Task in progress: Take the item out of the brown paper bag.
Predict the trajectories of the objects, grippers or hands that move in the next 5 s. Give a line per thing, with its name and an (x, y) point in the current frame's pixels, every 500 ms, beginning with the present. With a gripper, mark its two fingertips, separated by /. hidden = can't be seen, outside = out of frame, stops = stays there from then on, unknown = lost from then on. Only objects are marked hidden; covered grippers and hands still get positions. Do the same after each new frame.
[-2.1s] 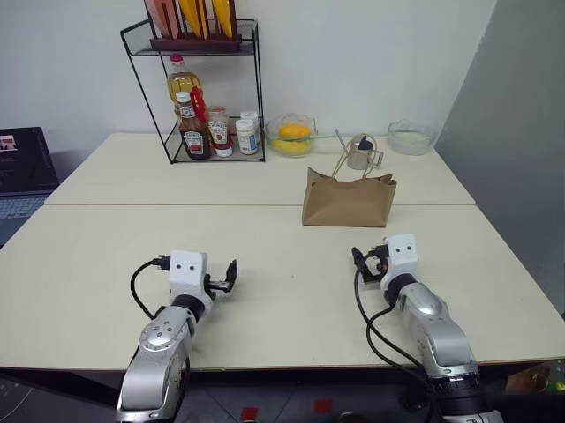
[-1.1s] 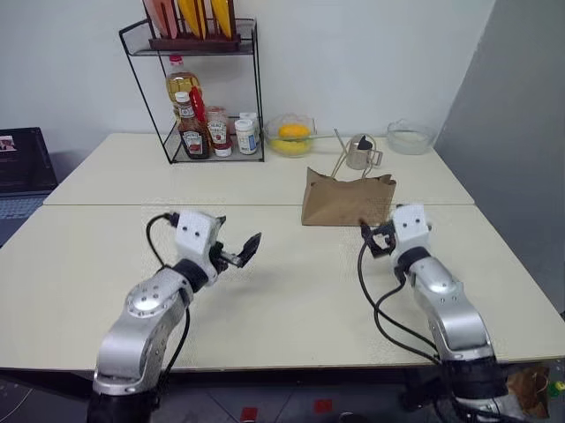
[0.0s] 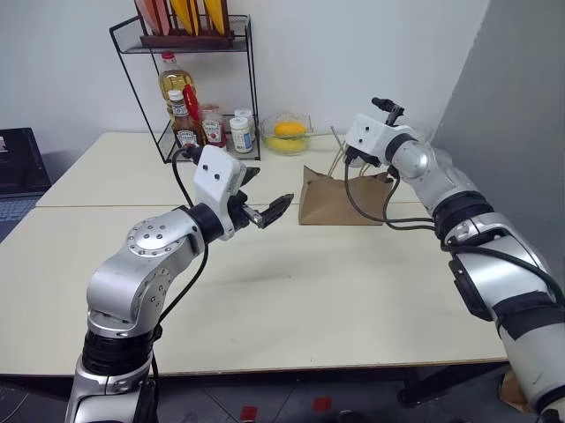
brown paper bag: (349, 197) (349, 197) (347, 197) (322, 195) (289, 197) (276, 209) (269, 222) (270, 222) (273, 221) (270, 224) (281, 240)
left gripper: (260, 168)/(293, 195) (259, 166)/(294, 191) (259, 166)/(294, 191) (227, 177)/(263, 201) (202, 198)/(240, 221) (186, 212)/(225, 233) (184, 215)/(223, 237) (184, 203)/(219, 223) (184, 166)/(210, 183) (241, 188)/(245, 195) (262, 236)/(265, 243)
right gripper: (348, 155)/(373, 100) (346, 148)/(365, 113) (350, 139)/(354, 133) (313, 132)/(318, 126) (268, 126)/(273, 120) (242, 139)/(246, 132) (253, 165)/(258, 150) (280, 189)/(292, 150) (316, 200)/(331, 175) (328, 230)/(328, 225) (341, 234)/(341, 229)

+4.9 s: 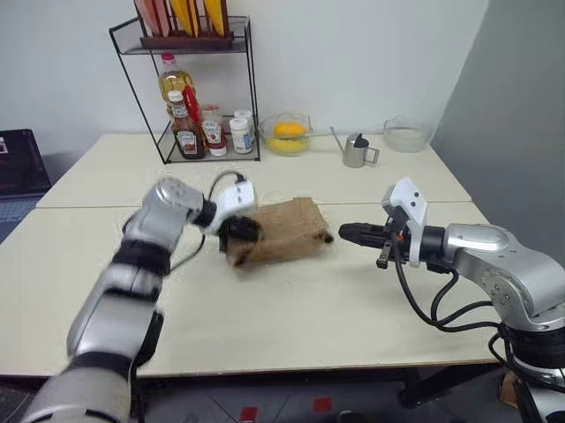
brown paper bag: (278, 233) (291, 269) (290, 264) (289, 263) (289, 263) (289, 263) (289, 263) (289, 260) (288, 256) (288, 257) (281, 246)
left gripper: (257, 226)/(260, 234) (282, 274)/(285, 281) (297, 269)/(297, 292) (311, 285)/(307, 322) (322, 300)/(314, 348) (323, 303)/(320, 326) (321, 300)/(321, 304) (320, 281)/(320, 285) (320, 264)/(320, 268) (320, 263)/(320, 267) (306, 194)/(306, 197)
right gripper: (339, 234)/(339, 229) (350, 234)/(350, 229) (355, 260)/(355, 255) (358, 291)/(358, 286) (360, 315)/(360, 310) (354, 323)/(354, 318) (345, 334)/(345, 328) (334, 355)/(334, 322) (315, 354)/(313, 311) (312, 331)/(312, 327) (310, 332)/(310, 328)

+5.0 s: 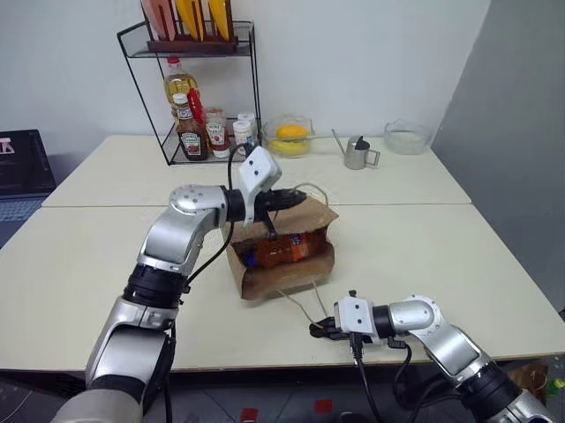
orange soda bottle: (286, 249) (287, 247) (288, 247) (289, 247) (288, 247) (289, 248) (292, 250) (298, 253) (318, 245) (383, 207) (404, 233)
left gripper: (306, 194)/(306, 197) (304, 187)/(304, 191) (305, 184)/(305, 187) (305, 180)/(305, 183) (306, 179)/(306, 183) (306, 179)/(306, 183) (304, 180)/(304, 184) (301, 184)/(301, 188) (300, 186)/(300, 189) (302, 187)/(302, 190) (305, 188)/(305, 192)
right gripper: (310, 332)/(310, 328) (303, 318)/(307, 303) (296, 302)/(305, 274) (290, 286)/(303, 245) (287, 271)/(296, 233) (286, 262)/(292, 227) (289, 263)/(293, 230) (295, 265)/(298, 234) (312, 262)/(317, 224) (367, 221)/(391, 192) (397, 246)/(408, 215)

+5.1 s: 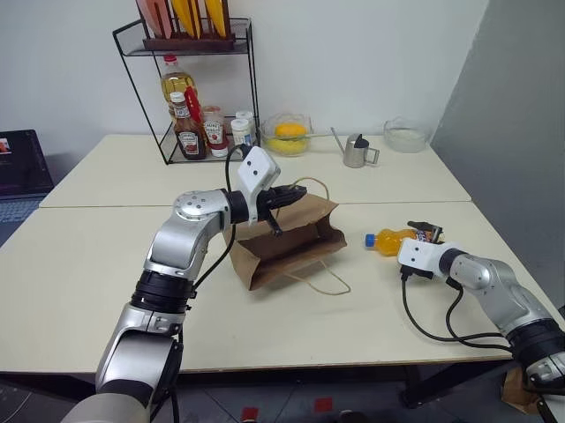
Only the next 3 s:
brown paper bag: (285, 241) (284, 235) (275, 225) (271, 218) (276, 218) (274, 219) (272, 219)
left gripper: (306, 189)/(306, 192) (288, 178)/(295, 188) (233, 159)/(257, 178) (171, 209)/(214, 219) (152, 287)/(208, 287) (165, 288)/(221, 288) (177, 290)/(234, 290)
right gripper: (401, 255)/(408, 223) (377, 247)/(393, 211) (350, 226)/(377, 192) (354, 245)/(392, 224) (364, 269)/(414, 261) (367, 269)/(418, 262) (371, 270)/(421, 263)

